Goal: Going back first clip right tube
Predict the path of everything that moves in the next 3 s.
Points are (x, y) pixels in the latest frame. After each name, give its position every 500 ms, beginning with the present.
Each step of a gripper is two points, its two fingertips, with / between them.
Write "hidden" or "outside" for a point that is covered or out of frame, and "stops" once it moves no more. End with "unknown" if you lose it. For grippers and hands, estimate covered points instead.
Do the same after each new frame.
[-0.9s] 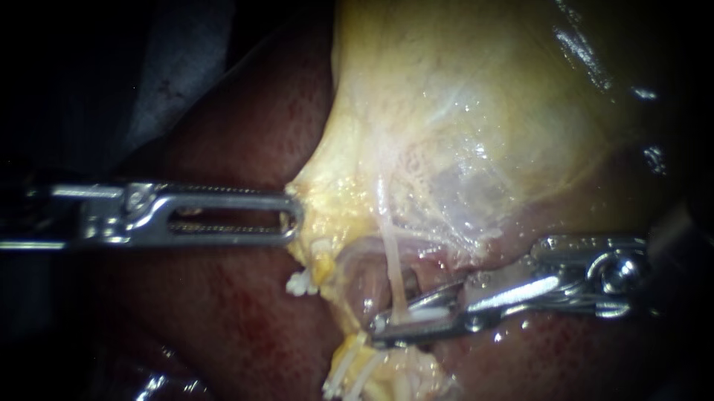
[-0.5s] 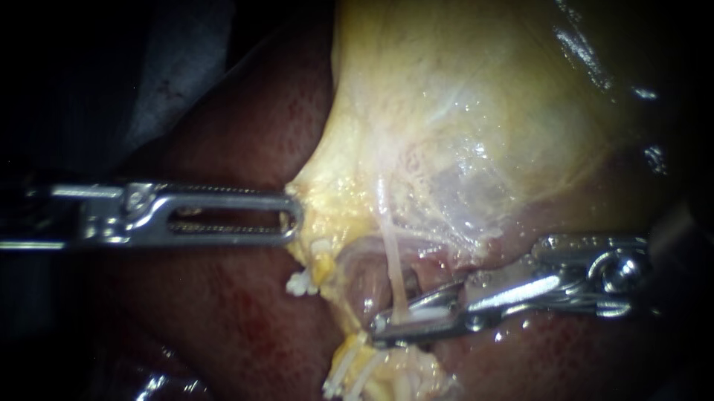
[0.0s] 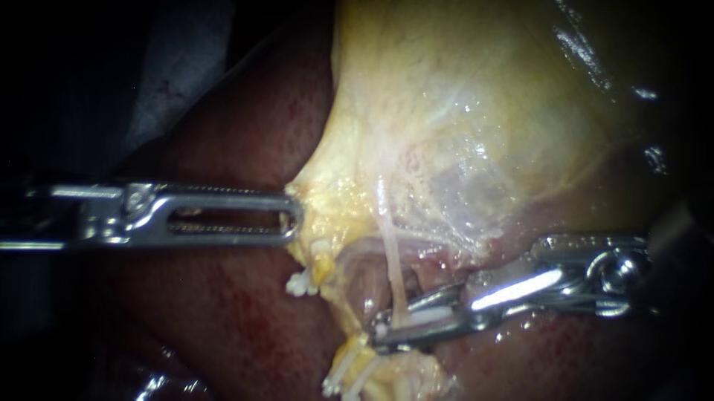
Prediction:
left gripper: (302, 221)/(297, 211) (302, 221)/(297, 211) (302, 222)/(297, 212) (305, 222)/(299, 212) (305, 222)/(300, 212) (315, 225)/(310, 215) (340, 233)/(335, 223)
right gripper: (370, 326)/(374, 344) (380, 310)/(386, 356) (428, 256)/(437, 304) (493, 195)/(505, 242) (505, 186)/(521, 247) (501, 183)/(520, 250) (492, 180)/(510, 257)

